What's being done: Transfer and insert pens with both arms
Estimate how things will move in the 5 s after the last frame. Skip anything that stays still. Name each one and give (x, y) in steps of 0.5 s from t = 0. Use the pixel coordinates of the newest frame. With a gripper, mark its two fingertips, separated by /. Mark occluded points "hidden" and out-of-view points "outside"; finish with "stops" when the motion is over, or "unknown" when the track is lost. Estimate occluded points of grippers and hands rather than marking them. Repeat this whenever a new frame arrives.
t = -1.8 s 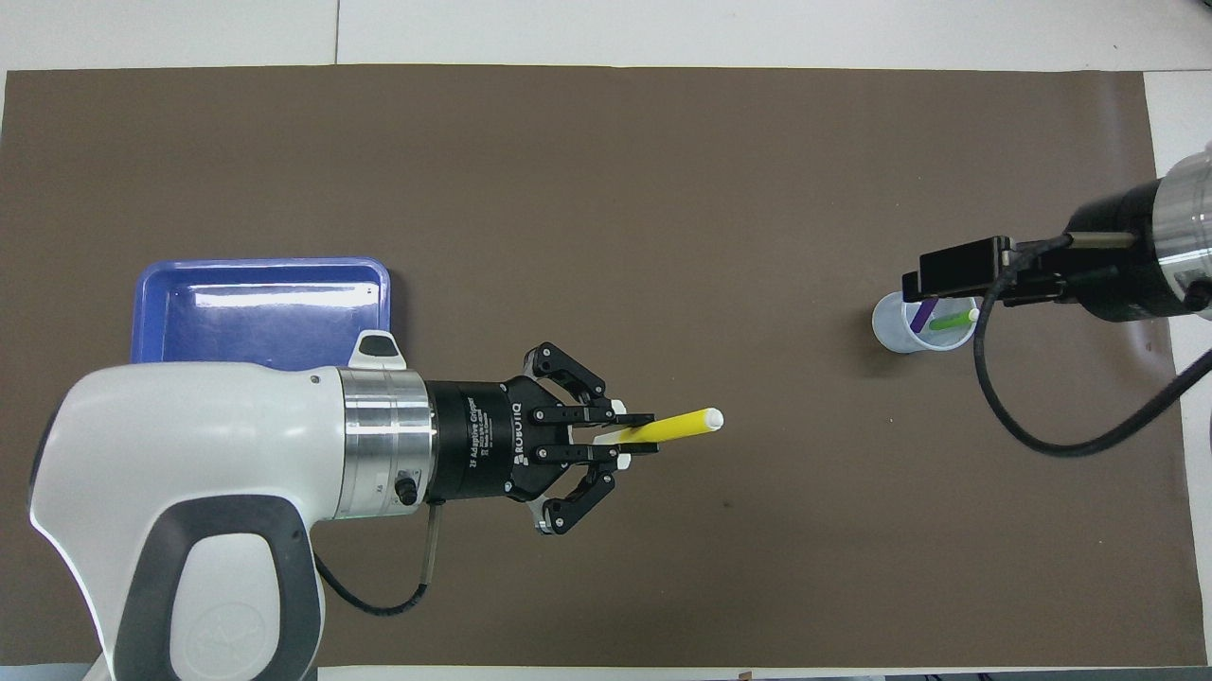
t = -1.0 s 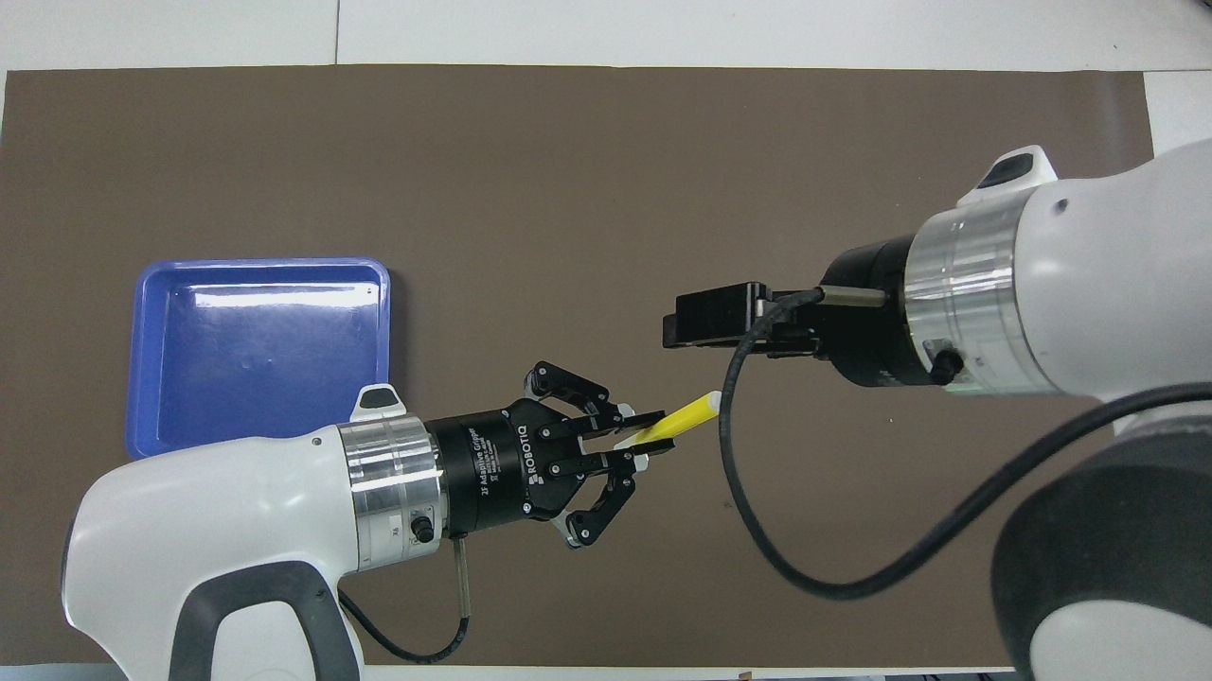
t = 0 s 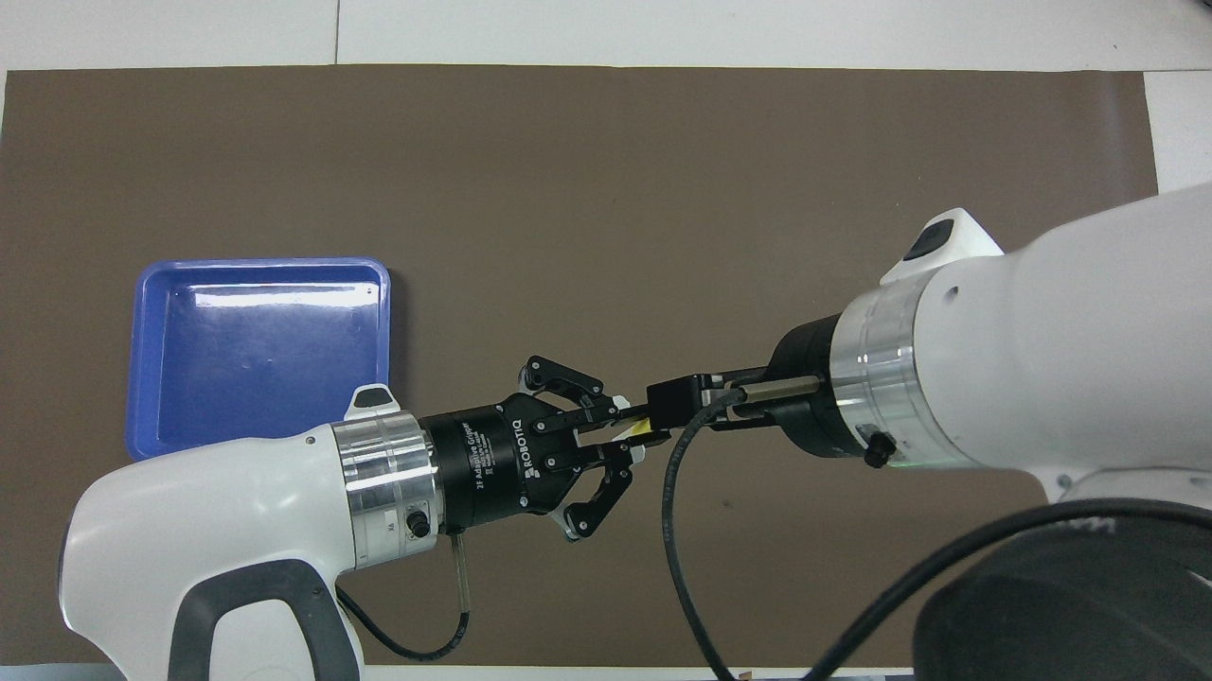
yellow pen: (669, 414) (669, 414) (670, 414) (670, 412) (769, 366) (894, 318) (957, 315) (972, 318) (953, 316) (940, 319) (936, 318)
robot's left gripper: (660, 410)/(667, 430) (664, 411)/(671, 430) (662, 405)/(669, 424) (663, 406)/(671, 425) (638, 373)/(674, 460) (607, 364)/(643, 467) (485, 344)/(493, 443) (403, 335)/(380, 428) (296, 328)/(231, 403) (201, 346)/(87, 375) (212, 354)/(100, 368)
robot's right gripper: (749, 405)/(667, 411) (727, 389)/(672, 393) (717, 389)/(679, 391) (702, 390)/(682, 391) (797, 336)/(778, 336) (956, 286)/(940, 291) (978, 294)/(963, 302) (995, 299)/(981, 307) (967, 298)/(954, 305) (953, 302)/(941, 309) (952, 298)/(940, 305)

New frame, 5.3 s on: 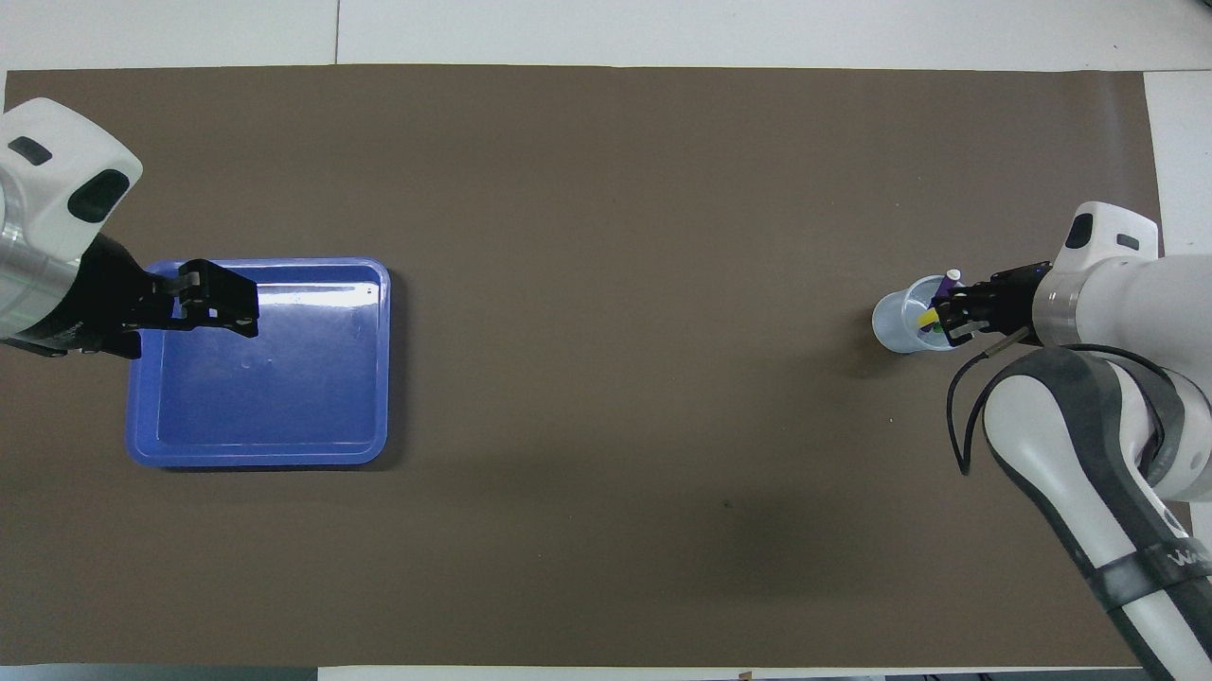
robot's left gripper: (246, 318)/(136, 338) (252, 310)/(148, 313) (244, 311)/(139, 314) (244, 318)/(138, 321) stops
robot's right gripper: (947, 294)/(935, 302) (937, 292)/(924, 300) (959, 280)/(911, 310) (991, 262)/(924, 297) (1078, 270)/(989, 288) (1092, 279)/(996, 291) (1108, 264)/(1008, 276) (1118, 274)/(1015, 280) (1144, 280)/(1040, 282) (1163, 294)/(1058, 295) (1178, 305)/(1070, 304)

